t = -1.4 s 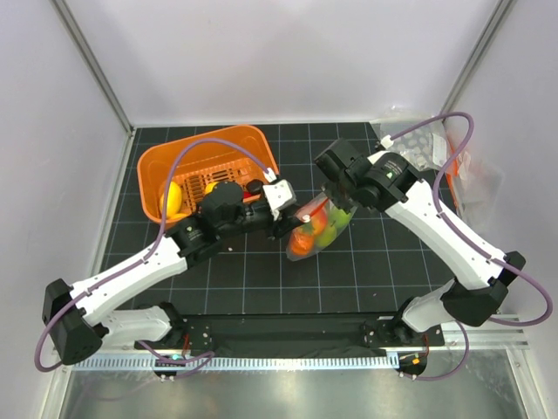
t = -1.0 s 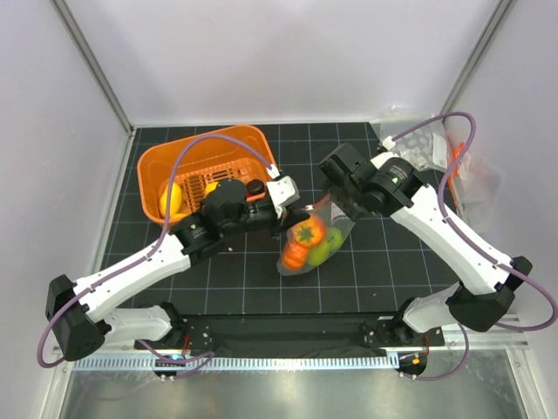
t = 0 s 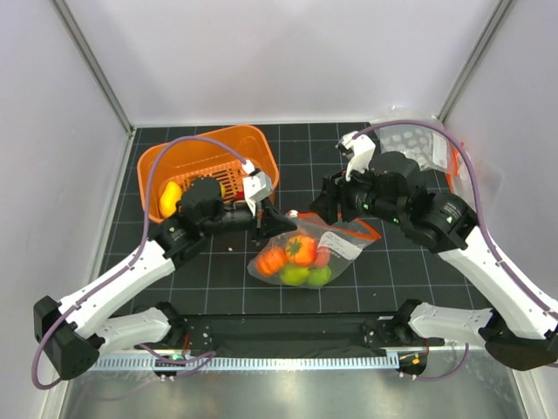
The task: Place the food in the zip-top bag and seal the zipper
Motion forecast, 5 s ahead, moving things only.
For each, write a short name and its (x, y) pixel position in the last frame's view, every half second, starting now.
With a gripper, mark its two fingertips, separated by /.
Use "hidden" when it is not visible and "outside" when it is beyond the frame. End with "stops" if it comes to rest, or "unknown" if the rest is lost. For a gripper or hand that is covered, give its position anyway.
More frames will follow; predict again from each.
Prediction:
clear zip-top bag of toy food with orange zipper: (310, 250) (307, 255) (303, 261) (303, 261) (302, 258) (295, 251) (290, 249) (296, 254) (299, 254) (306, 258) (306, 258)
robot's left gripper: (297, 226)/(297, 226) (291, 233)/(291, 233) (290, 237)/(290, 237) (289, 238)/(289, 238) (290, 236)/(290, 236) (286, 227)/(286, 227) (279, 217)/(280, 223) (281, 214)/(282, 227) (291, 218)/(291, 218) (273, 193)/(273, 193) (293, 203)/(294, 218)
robot's right gripper: (312, 205)/(329, 196) (301, 209)/(315, 193) (293, 219)/(300, 202) (287, 232)/(292, 213) (286, 225)/(288, 217) (289, 219)/(289, 217) (294, 220)/(294, 218) (292, 221)/(292, 219) (292, 220)/(292, 219) (314, 236)/(314, 235) (307, 227)/(308, 226)

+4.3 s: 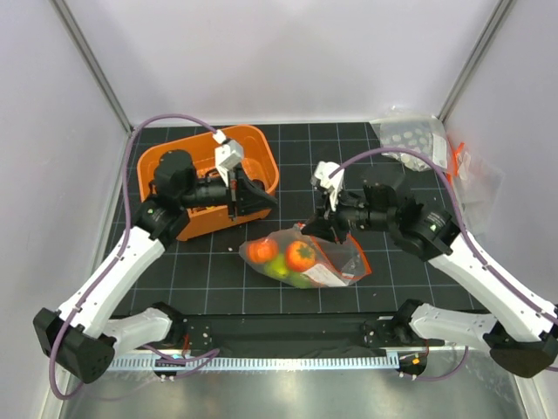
clear zip-top bag of toy food with orange zipper: (306, 258) (306, 258) (310, 254) (309, 253) (306, 251) (290, 233) (284, 219) (269, 218) (260, 216) (256, 215) (254, 215)
robot's left gripper: (278, 204)/(278, 204) (281, 193)/(283, 204) (304, 215)/(303, 231) (302, 222)/(302, 224) (303, 222)/(303, 222) (278, 193)/(278, 193) (267, 170)/(267, 170) (248, 174)/(248, 174) (224, 189)/(226, 189) (198, 183)/(227, 177) (183, 174)/(214, 167)
robot's right gripper: (303, 228)/(304, 226) (314, 233)/(314, 232) (303, 219)/(304, 218) (302, 217)/(303, 216) (303, 217)/(304, 216) (317, 229)/(318, 228) (339, 236)/(340, 235) (337, 230)/(338, 229) (306, 195)/(307, 194) (297, 171)/(331, 168) (342, 178)/(379, 181)

